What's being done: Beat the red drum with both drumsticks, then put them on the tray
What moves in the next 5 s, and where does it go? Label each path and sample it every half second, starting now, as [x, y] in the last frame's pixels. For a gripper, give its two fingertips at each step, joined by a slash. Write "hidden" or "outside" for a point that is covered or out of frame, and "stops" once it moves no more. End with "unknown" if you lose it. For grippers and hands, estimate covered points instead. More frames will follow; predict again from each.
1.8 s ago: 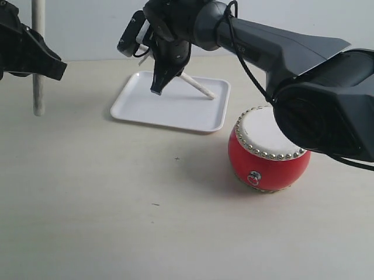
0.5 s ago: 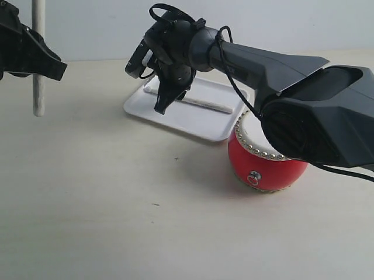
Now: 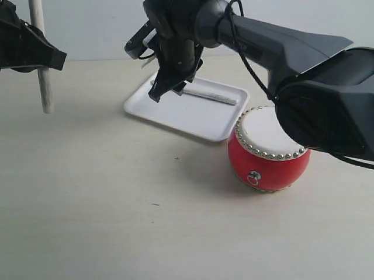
white wooden drumstick: [194, 93] [200, 85] stops
white wooden drumstick: [41, 52] [37, 53] [40, 54] [47, 51] [60, 49] [74, 49] [112, 53] [160, 67] [172, 84] [182, 92] [189, 99]
robot's left gripper: [51, 58]/[61, 61] [57, 60]/[62, 59] [60, 60]/[63, 56] [66, 55]/[67, 50] [88, 59]/[90, 54] [89, 58]/[90, 53] [80, 64]/[85, 40] [78, 46]/[78, 45] [76, 40]/[76, 40] stops
robot's right gripper: [178, 93]/[190, 80] [133, 99]/[146, 89] [75, 81]/[92, 75] [69, 78]/[86, 72] [79, 81]/[95, 74] [85, 90]/[92, 87] [152, 78]/[159, 74] [186, 94]/[190, 89] [193, 103]/[196, 98] [200, 112]/[204, 106] [213, 123]/[217, 117]

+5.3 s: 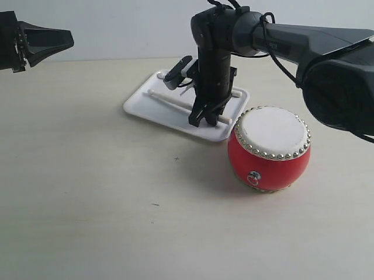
white wooden drumstick: [190, 107] [182, 109] stops
robot's left gripper: [76, 39]/[76, 39] [73, 39]/[73, 39] [23, 16]/[23, 16] [39, 34]/[39, 34] [39, 34]/[39, 34] [39, 34]/[39, 34] [35, 36]/[35, 36] [50, 66]/[50, 66] outside outside outside
robot's right gripper: [213, 125]/[218, 118] [205, 108]/[220, 93] [231, 70]/[231, 70] [304, 16]/[304, 15] outside outside stops

